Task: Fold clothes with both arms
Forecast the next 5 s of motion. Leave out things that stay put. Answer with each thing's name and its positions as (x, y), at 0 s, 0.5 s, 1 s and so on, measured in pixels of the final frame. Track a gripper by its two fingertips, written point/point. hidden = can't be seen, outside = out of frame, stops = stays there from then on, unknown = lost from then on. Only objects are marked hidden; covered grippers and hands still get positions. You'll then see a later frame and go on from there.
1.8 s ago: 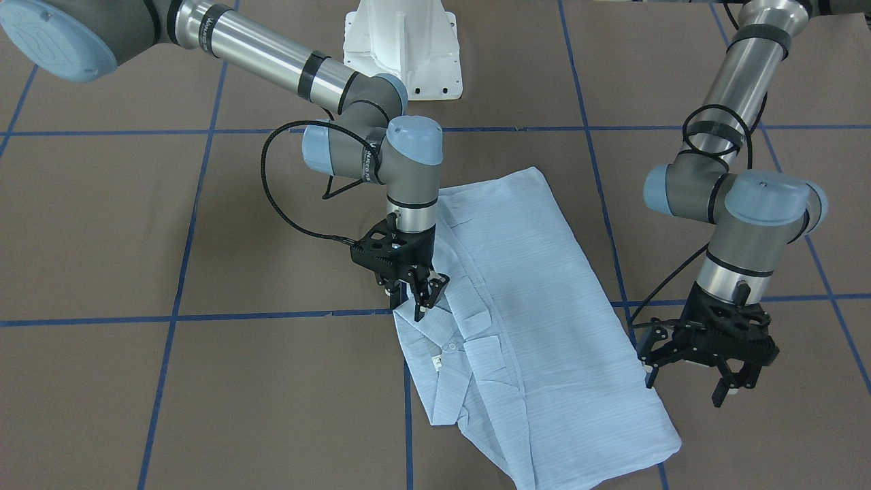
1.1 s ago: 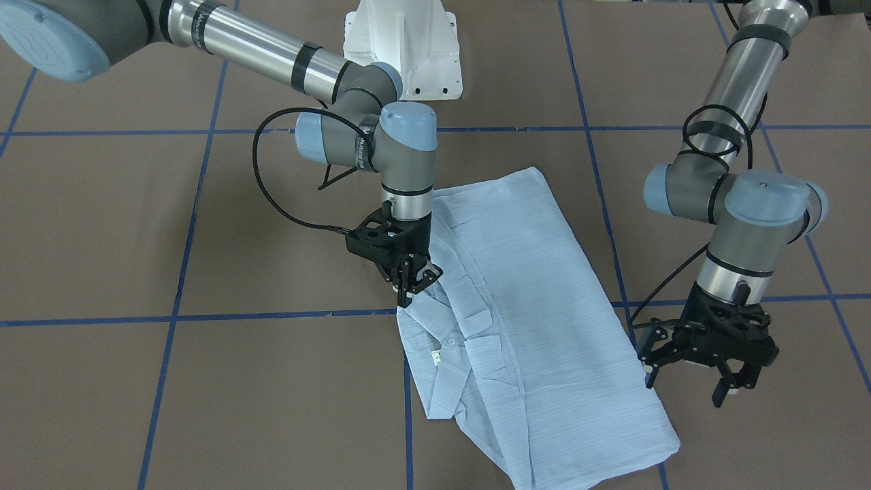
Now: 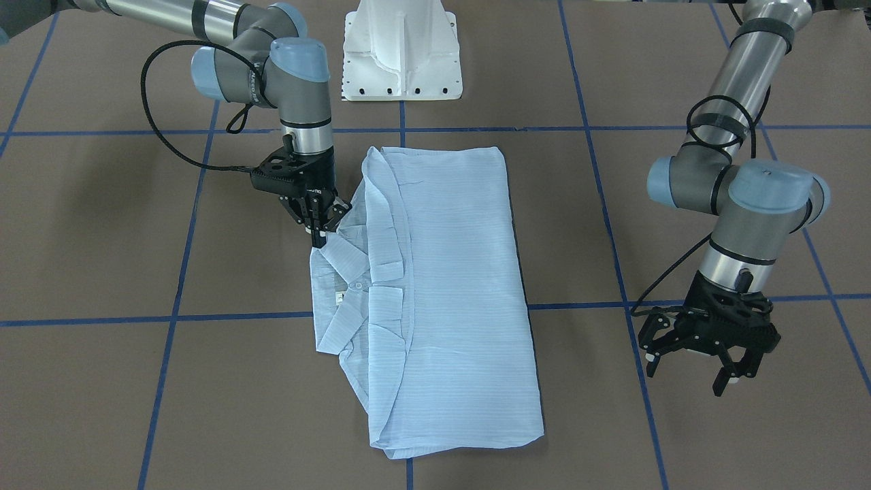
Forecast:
robot's right gripper: (321, 247)/(320, 247) (331, 252)/(305, 248) (386, 211)/(336, 210) (395, 171)/(356, 175) (392, 172)/(360, 178) (387, 178)/(360, 184) (345, 196)/(333, 198) (297, 186)/(272, 188) (355, 192)/(307, 195) (396, 207)/(357, 213) (394, 204)/(371, 209)

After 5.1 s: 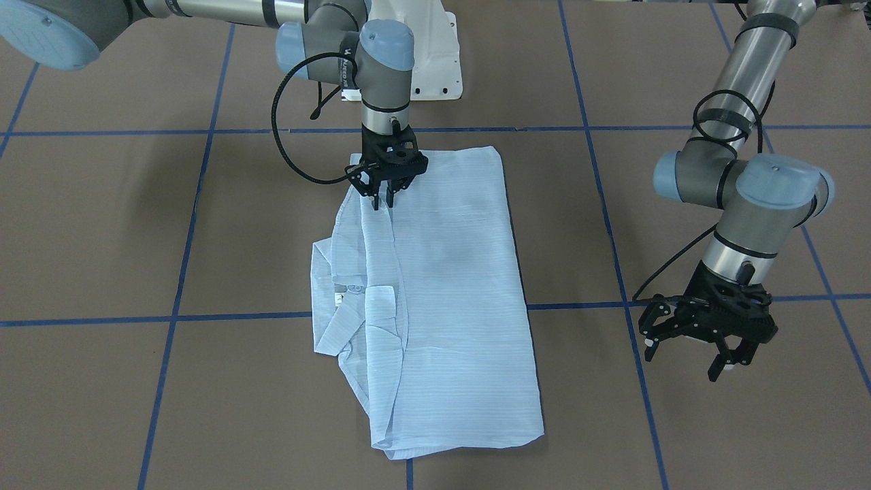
robot's left gripper: (708, 377)/(650, 359) (707, 377)/(649, 358) (705, 376)/(647, 357) (701, 374)/(643, 355) (644, 308)/(595, 286) (572, 217)/(530, 198) (538, 188)/(496, 177) (514, 175)/(473, 166) (502, 172)/(475, 166) (489, 170)/(489, 170) (489, 169)/(489, 169)
robot's right gripper: (393, 204)/(373, 208) (372, 209)/(372, 209) (314, 208)/(314, 208) (335, 205)/(295, 206) (344, 182)/(295, 186) (315, 161)/(267, 164) (307, 165)/(261, 167) (310, 166)/(263, 168) (310, 166)/(264, 168) (312, 165)/(265, 166) (344, 151)/(306, 146)

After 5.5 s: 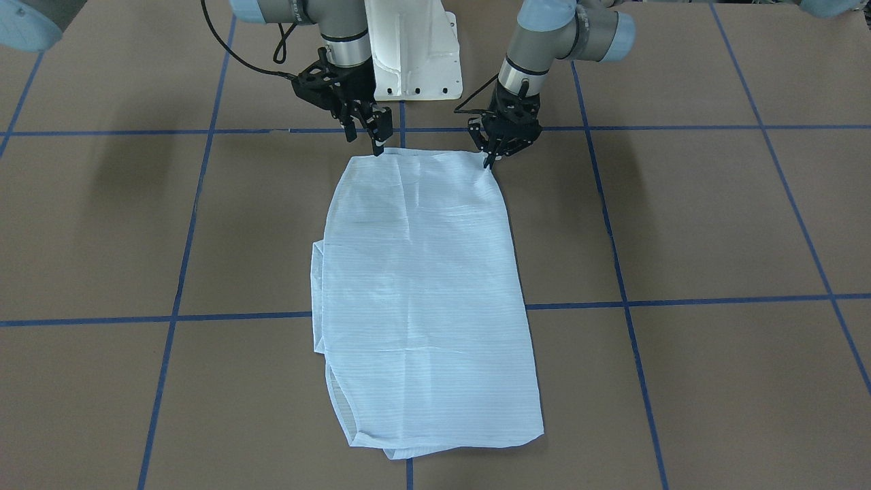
light blue shirt: (426, 305) (426, 305) (426, 305) (426, 305) (426, 305) (426, 305) (426, 305) (423, 281) (418, 246) (420, 241) (424, 247)
robot's left gripper: (487, 168)/(487, 168) (485, 167)/(485, 167) (486, 166)/(486, 166) (487, 166)/(486, 166) (487, 166)/(486, 166) (486, 166)/(486, 166) (486, 165)/(485, 165) (478, 153)/(478, 153) (468, 104)/(468, 103) (468, 64)/(468, 64) (487, 143)/(487, 143)
robot's right gripper: (379, 154)/(353, 142) (388, 163)/(364, 148) (400, 169)/(376, 154) (395, 165)/(371, 149) (395, 162)/(370, 147) (394, 162)/(375, 150) (386, 160)/(382, 157) (378, 159)/(378, 159) (352, 108)/(352, 107) (356, 81)/(356, 81) (371, 152)/(371, 152)

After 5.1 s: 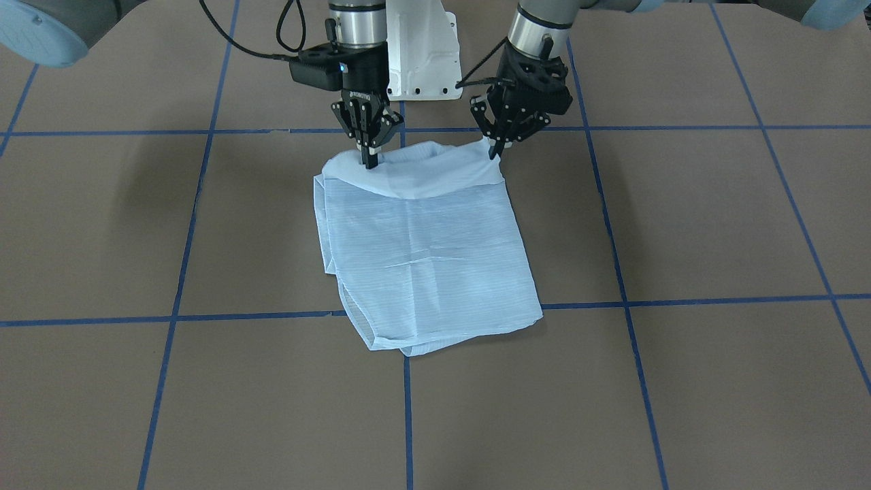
light blue shirt: (425, 248) (430, 261) (434, 273) (440, 285) (445, 294) (450, 302) stops
robot's left gripper: (495, 161)/(495, 161) (519, 241)/(518, 241) (524, 286)/(524, 286) (533, 308)/(533, 308) (546, 331)/(546, 331) (559, 358)/(535, 356) (566, 343)/(514, 335) (548, 330)/(500, 321) (556, 341)/(507, 331) (583, 390)/(529, 386) (625, 417)/(566, 410)
robot's right gripper: (372, 170)/(372, 170) (396, 251)/(395, 251) (403, 293)/(403, 293) (416, 315)/(416, 315) (412, 326)/(412, 326) (415, 352)/(384, 341) (403, 354)/(352, 339) (397, 352)/(346, 337) stops

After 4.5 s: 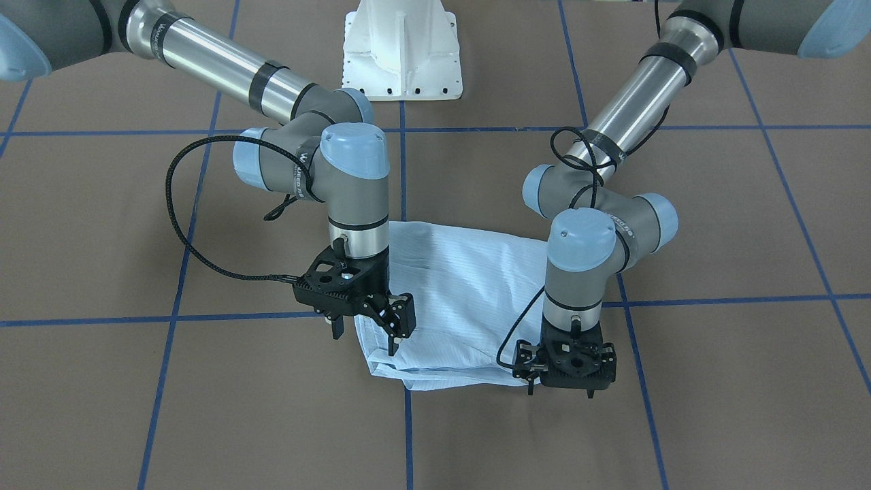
robot's left gripper: (587, 393)/(533, 389) (626, 417)/(567, 408) (641, 397)/(582, 382) (642, 395)/(583, 380) (642, 395)/(583, 380) (643, 393)/(584, 378) (659, 361)/(602, 343) (746, 315)/(688, 289) outside/(816, 237) outside/(866, 216) outside/(868, 195)
robot's right gripper: (392, 353)/(341, 338) (396, 346)/(345, 331) (387, 270)/(341, 260) (390, 240)/(347, 233) (388, 239)/(346, 231) (387, 246)/(342, 238) (319, 287)/(265, 279) (129, 309)/(56, 310) outside outside outside

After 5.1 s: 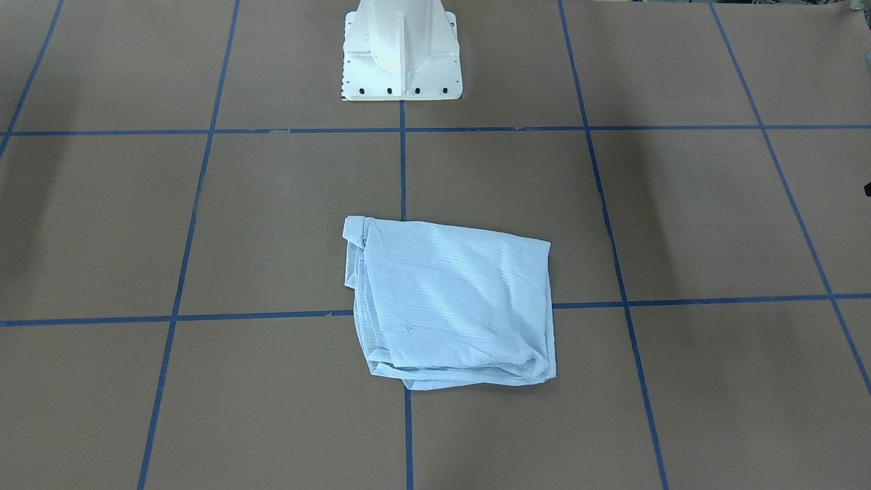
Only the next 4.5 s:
robot's left gripper: outside/(868, 193) outside outside outside outside outside outside outside stops

